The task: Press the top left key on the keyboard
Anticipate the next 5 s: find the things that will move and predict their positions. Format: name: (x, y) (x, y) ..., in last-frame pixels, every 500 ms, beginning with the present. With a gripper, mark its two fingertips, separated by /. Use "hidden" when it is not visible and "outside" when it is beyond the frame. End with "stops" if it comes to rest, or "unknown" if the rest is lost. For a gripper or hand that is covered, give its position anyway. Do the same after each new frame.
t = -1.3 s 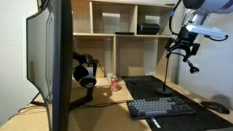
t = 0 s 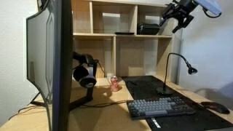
gripper: (173, 32)/(161, 26) (166, 32)/(154, 24) (148, 50)/(136, 44) (145, 56)/(132, 50) (140, 66)/(127, 61) (139, 72)/(125, 67) (137, 81)/(123, 78) (140, 91)/(126, 89) (131, 93)/(118, 91) (129, 93)/(117, 91) (129, 100)/(116, 98)

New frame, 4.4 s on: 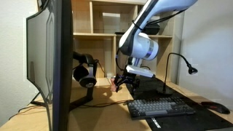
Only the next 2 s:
gripper: (130, 93)/(117, 91) (129, 98)/(116, 96) (128, 101)/(116, 99) (128, 100)/(115, 99) (128, 84)/(115, 82)

